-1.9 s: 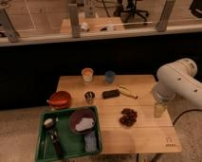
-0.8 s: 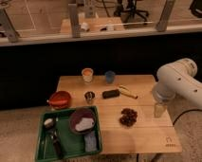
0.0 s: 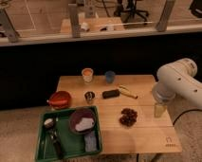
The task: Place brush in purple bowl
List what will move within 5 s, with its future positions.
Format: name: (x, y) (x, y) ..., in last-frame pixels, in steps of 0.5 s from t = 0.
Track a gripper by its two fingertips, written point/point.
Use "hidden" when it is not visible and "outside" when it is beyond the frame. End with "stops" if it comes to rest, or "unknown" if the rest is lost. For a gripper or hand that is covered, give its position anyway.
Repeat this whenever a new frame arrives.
robot's right gripper: (156, 117)/(150, 94) (154, 119)/(146, 96) (140, 137)/(122, 113) (137, 145)/(116, 122) (133, 141)/(111, 120) (111, 133)/(84, 121) (83, 141)/(55, 134) (76, 145)/(49, 136) (74, 150)/(52, 140) (70, 152)/(54, 145) (67, 149)/(45, 144)

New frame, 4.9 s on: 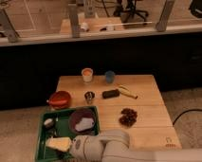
robot's right gripper: (68, 150)/(47, 146) (68, 147)/(48, 142) (70, 147)/(50, 143) (68, 147)/(49, 143) (65, 148)/(47, 143) (62, 149)/(44, 145) (56, 150)/(46, 148) (53, 149)/(52, 149) (55, 149)/(54, 148) (56, 148)/(55, 148) (57, 146)/(56, 146)

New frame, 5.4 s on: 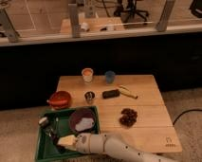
black-handled brush: (51, 135) (55, 135) (58, 134) (61, 132) (65, 129) (70, 126) (75, 124) (80, 122) (83, 123) (84, 123) (83, 126)
robot's right gripper: (59, 143)/(58, 143) (66, 140)/(66, 139) (69, 140)/(68, 139) (72, 138)/(71, 137) (76, 136)/(76, 135) (81, 133)/(80, 132) (84, 131)/(84, 130) (89, 129)/(89, 128) (92, 131)/(92, 128) (94, 135)/(93, 123) (95, 136)/(92, 120)

